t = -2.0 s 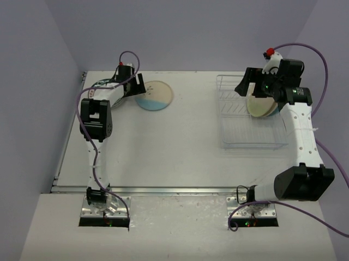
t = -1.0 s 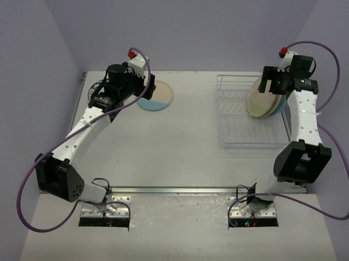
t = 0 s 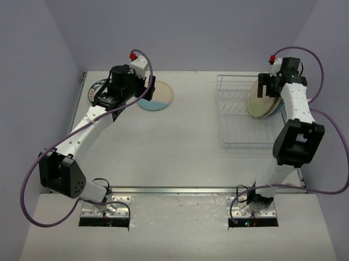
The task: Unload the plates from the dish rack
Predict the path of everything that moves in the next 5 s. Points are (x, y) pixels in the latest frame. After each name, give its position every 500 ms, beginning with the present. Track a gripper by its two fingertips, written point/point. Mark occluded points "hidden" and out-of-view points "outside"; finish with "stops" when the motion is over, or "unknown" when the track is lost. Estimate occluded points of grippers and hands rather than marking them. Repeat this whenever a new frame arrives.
cream and green plate: (261, 98) (260, 96) (260, 95) (261, 91) (240, 85) (202, 98) (198, 93) (181, 83) (160, 85) (150, 86) (150, 90)
robot's left gripper: (140, 81)/(154, 88) (141, 80)/(155, 87) (145, 79)/(160, 85) (144, 75)/(161, 80) (169, 80)/(175, 84) (184, 103)/(187, 107) (184, 110)/(184, 110) (167, 98)/(167, 98) (151, 96)/(151, 95) (142, 95)/(143, 94) (144, 97)/(144, 97)
robot's right gripper: (259, 95)/(276, 95) (261, 95)/(268, 95) (263, 94)/(265, 94) (270, 84)/(272, 83) (242, 84)/(244, 84) (212, 93)/(213, 93) (211, 92)/(212, 92) (209, 91)/(217, 90) (216, 89)/(228, 89) (222, 91)/(235, 91) (223, 92)/(237, 93)

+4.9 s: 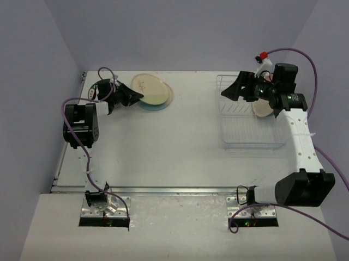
robot's left gripper: (143, 97)/(144, 96) (144, 100)/(145, 99) (142, 103)/(145, 100) (145, 105)/(152, 100) (138, 107)/(153, 104) (142, 120)/(156, 122) (142, 126)/(156, 132) (139, 125)/(154, 130) (140, 120)/(156, 126) (144, 115)/(159, 119) (146, 115)/(160, 118)
robot's right gripper: (223, 93)/(236, 93) (223, 93)/(237, 94) (224, 93)/(237, 94) (224, 93)/(237, 94) (230, 93)/(247, 94) (254, 91)/(271, 96) (265, 89)/(281, 92) (269, 88)/(284, 90) (264, 92)/(276, 93) (268, 90)/(270, 90) (273, 82)/(275, 82)

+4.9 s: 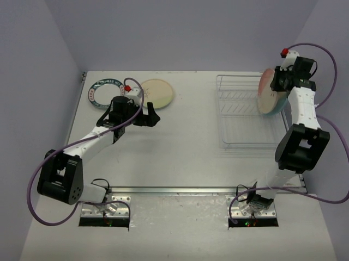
cream and pink plate: (268, 91) (252, 87) (225, 97) (209, 103) (201, 105) (186, 108) (166, 96) (150, 83) (150, 87) (152, 91) (154, 92)
robot's left gripper: (145, 115)/(160, 119) (150, 116)/(164, 120) (168, 116)/(175, 118) (176, 108)/(180, 107) (182, 105)/(183, 104) (179, 105)/(180, 105) (154, 89)/(154, 89) (139, 77)/(140, 77) (140, 85)/(140, 84) (143, 89)/(143, 88) (142, 92)/(148, 86)
robot's right gripper: (271, 84)/(274, 84) (267, 74)/(269, 74) (235, 89)/(236, 89) (218, 93)/(219, 93) (209, 95)/(210, 95) (205, 95)/(208, 96) (223, 84)/(232, 89) (226, 88)/(237, 92) (228, 94)/(241, 96) stops

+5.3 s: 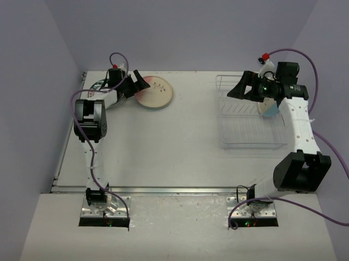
cream and blue plate: (273, 96) (273, 96) (273, 96) (273, 96) (273, 96) (272, 96) (271, 96) (271, 96) (270, 97) (276, 82) (241, 85)
robot's left gripper: (139, 91)/(150, 86) (135, 92)/(150, 90) (135, 81)/(152, 84) (136, 96)/(152, 105) (135, 112)/(151, 120) (137, 113)/(152, 121) (138, 111)/(153, 118) (140, 109)/(156, 116) (141, 110)/(156, 116) (142, 106)/(157, 113) (156, 110)/(168, 117)
robot's right gripper: (229, 94)/(242, 97) (230, 95)/(244, 98) (235, 96)/(250, 98) (256, 90)/(273, 94) (275, 78)/(294, 82) (275, 84)/(290, 87) (273, 87)/(279, 88) (276, 90)/(278, 90) (275, 90)/(277, 90) (283, 75)/(285, 75) (255, 72)/(256, 72)

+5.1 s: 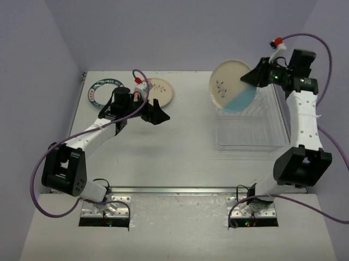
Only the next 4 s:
cream and blue plate: (233, 86) (195, 115) (189, 110) (177, 106) (153, 94) (150, 86) (151, 89) (154, 92) (154, 92)
robot's left gripper: (160, 111)/(170, 118) (168, 112)/(173, 117) (172, 110)/(174, 112) (166, 107)/(166, 107) (144, 88)/(145, 87) (141, 82)/(142, 81) (142, 87)/(143, 86) (139, 94)/(150, 88) (132, 80)/(149, 84)
robot's right gripper: (242, 78)/(243, 78) (202, 102)/(202, 101) (195, 98)/(195, 98) (192, 93)/(198, 92) (225, 86)/(235, 90) (228, 96)/(240, 97) (228, 98)/(240, 100) (228, 98)/(240, 100) (229, 97)/(243, 98)

